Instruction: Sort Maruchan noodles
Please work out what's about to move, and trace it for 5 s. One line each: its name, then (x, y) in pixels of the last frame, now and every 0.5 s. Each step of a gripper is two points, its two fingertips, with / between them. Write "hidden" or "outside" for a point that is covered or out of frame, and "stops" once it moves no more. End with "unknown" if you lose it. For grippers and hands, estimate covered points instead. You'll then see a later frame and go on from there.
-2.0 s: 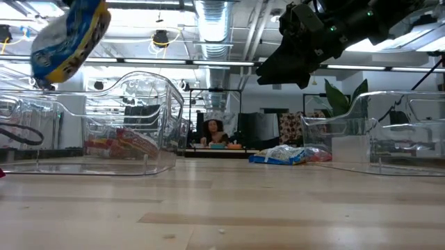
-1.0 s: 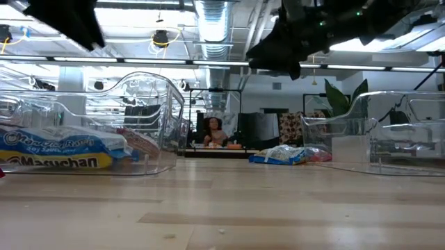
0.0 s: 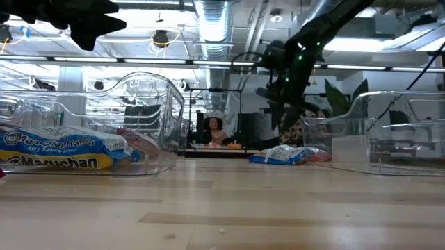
blue Maruchan soy sauce ramen packet: (60, 147) (60, 147) (60, 147) (60, 147) (60, 147) (60, 147) (59, 148) (55, 151) stops
blue Maruchan soy sauce ramen packet: (280, 155) (280, 155) (280, 153) (273, 136) (254, 101) (193, 46) (143, 43) (121, 122) (108, 140) stops
robot's left gripper: (126, 22)/(119, 9) (121, 48)/(113, 36) (120, 49)/(113, 37) (119, 49)/(112, 36) (119, 50)/(111, 36) (119, 50)/(112, 37) (119, 50)/(112, 37) (119, 50)/(112, 37) (119, 50)/(112, 38) (120, 51)/(115, 40) (121, 53)/(116, 41)
robot's right gripper: (271, 128)/(281, 130) (271, 145)/(281, 146) (272, 150)/(280, 151) (270, 136)/(271, 136) (243, 71)/(243, 71) outside outside outside/(151, 6) (224, 47)/(229, 60) (279, 51)/(282, 64) (353, 38)/(355, 70)

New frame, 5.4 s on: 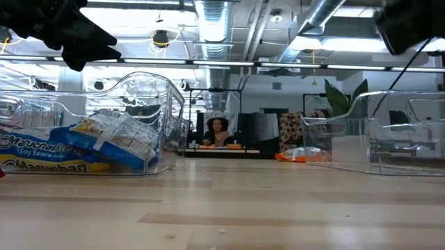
blue Maruchan soy sauce ramen packet: hidden hidden hidden (398, 118) (271, 33) (155, 21) (138, 91) (134, 105) stops
robot's left gripper: (121, 53)/(116, 41) (120, 54)/(116, 43) (120, 54)/(116, 43) (120, 54)/(116, 43) (120, 54)/(116, 43) (120, 54)/(116, 44) (121, 55)/(117, 45) (121, 55)/(117, 44) (122, 53)/(118, 42) (122, 58)/(121, 47) (122, 81)/(120, 74)
robot's right gripper: outside outside outside (339, 114)/(339, 114) outside outside outside outside/(179, 15) (271, 32)/(277, 41) (277, 69)/(290, 73) (289, 130)/(303, 132)

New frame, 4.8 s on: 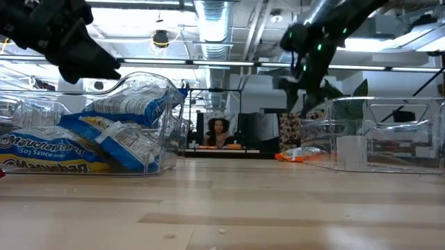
orange Maruchan ramen packet: (303, 155) (303, 155) (303, 154) (313, 129) (328, 87) (343, 111) (358, 134) (373, 158) stops
robot's left gripper: (122, 73)/(120, 65) (122, 86)/(121, 81) stops
robot's right gripper: (286, 112)/(299, 114) (292, 146)/(306, 146) (300, 150)/(303, 150) (290, 111)/(290, 111) (323, 78)/(323, 78) (347, 95)/(350, 96) (364, 88)/(372, 95) outside outside outside outside

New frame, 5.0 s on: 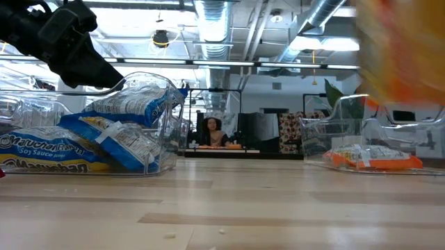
orange Maruchan ramen packet: (407, 42) (342, 62) (377, 117) (389, 138) (387, 141) stops
robot's left gripper: (124, 84)/(123, 78) (124, 84)/(123, 78) (124, 84)/(123, 78) (123, 84)/(123, 79) (124, 83)/(123, 78) (139, 29)/(132, 13) outside outside outside outside outside
robot's right gripper: (402, 7)/(402, 7) (326, 35)/(326, 35) (358, 100)/(358, 100) (367, 104)/(369, 105) (288, 41)/(290, 45) (272, 38)/(273, 42) (273, 39)/(274, 43) (273, 49)/(274, 52) (267, 78)/(269, 81) (263, 87)/(265, 89) (263, 87)/(265, 89)

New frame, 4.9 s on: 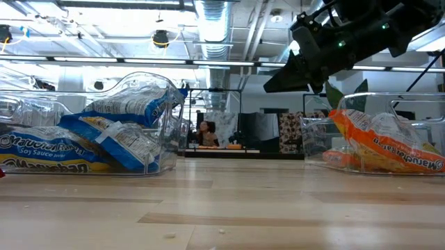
blue Maruchan soy sauce ramen packet: (51, 151) (51, 151) (51, 151) (51, 151) (51, 151) (51, 151) (54, 151) (62, 150) (67, 150) stops
blue Maruchan soy sauce ramen packet: (114, 142) (114, 142) (114, 142) (114, 142) (114, 142) (114, 142) (115, 142) (122, 142) (126, 142) stops
blue Maruchan soy sauce ramen packet: (134, 106) (134, 106) (134, 106) (134, 106) (134, 106) (134, 106) (136, 106) (141, 108) (145, 109) stops
orange Maruchan ramen packet: hidden hidden hidden (7, 112) (11, 160) (11, 160) (14, 160) (22, 160) (60, 127) (115, 72) (158, 32)
robot's right gripper: (263, 87)/(265, 89) (263, 87)/(265, 89) (263, 87)/(265, 89) (258, 72)/(259, 75) (255, 66)/(257, 69) (256, 67)/(257, 70) (257, 70)/(258, 73) (257, 72)/(259, 75) (257, 72)/(259, 75) (255, 61)/(257, 65) outside

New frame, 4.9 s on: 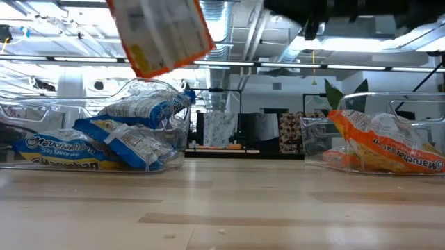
blue Maruchan soy sauce ramen packet: (67, 150) (67, 150) (67, 150) (67, 150) (67, 150) (67, 150) (70, 150) (75, 150) (80, 150) stops
orange Maruchan ramen packet: (160, 29) (151, 45) (142, 61) (136, 71) (136, 71) (136, 71) (138, 63) (143, 42) (148, 22) (203, 33) (258, 44)
robot's left gripper: outside (222, 13)/(222, 13) (178, 7)/(177, 7) outside (166, 2)/outside (171, 16)/(150, 13) (163, 51)/(151, 60) (154, 72)/(145, 81) (159, 22)/(158, 23) outside (266, 37)/(266, 36)
robot's right gripper: (264, 1)/(264, 6) outside outside outside outside (281, 1)/(281, 6) (282, 8)/(281, 13) (282, 8)/(281, 13) (282, 8)/(281, 13) outside outside

